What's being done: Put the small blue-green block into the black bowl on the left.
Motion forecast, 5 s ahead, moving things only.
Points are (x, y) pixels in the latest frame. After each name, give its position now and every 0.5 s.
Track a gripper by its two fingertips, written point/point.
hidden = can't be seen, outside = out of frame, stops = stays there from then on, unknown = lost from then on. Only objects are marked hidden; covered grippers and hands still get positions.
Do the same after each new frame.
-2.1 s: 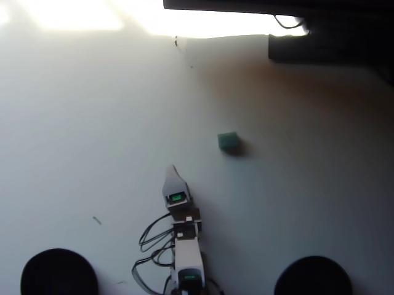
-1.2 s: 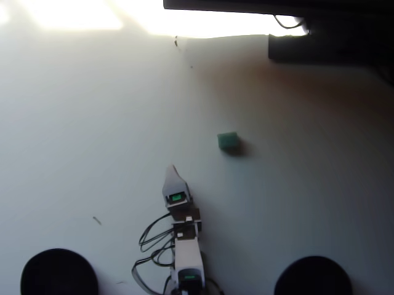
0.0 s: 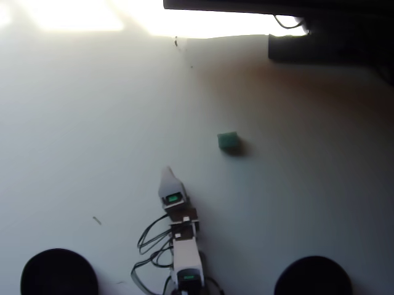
gripper: (167, 165)/(173, 185) (170, 163)/(177, 183) (174, 137)/(180, 159) (197, 125)/(199, 148) (213, 134)/(213, 158) (216, 133)/(216, 156) (223, 143)/(222, 153) (213, 151)/(213, 158) (164, 185)/(166, 192) (116, 229)/(122, 234) (75, 271)/(83, 273)

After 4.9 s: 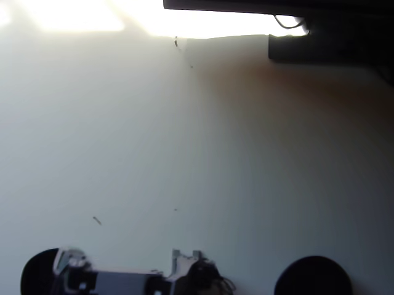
small blue-green block: hidden (64, 285) (73, 275) (74, 280) stops
gripper: (83, 259)/(90, 262) (77, 286)/(84, 286) (64, 280)/(83, 282) (88, 218)/(108, 233) (138, 162)/(148, 182) (176, 142)/(180, 161) (200, 142)/(198, 157) (182, 159)/(182, 168) (188, 169)/(187, 182) (184, 169)/(184, 186) (185, 169)/(184, 186)

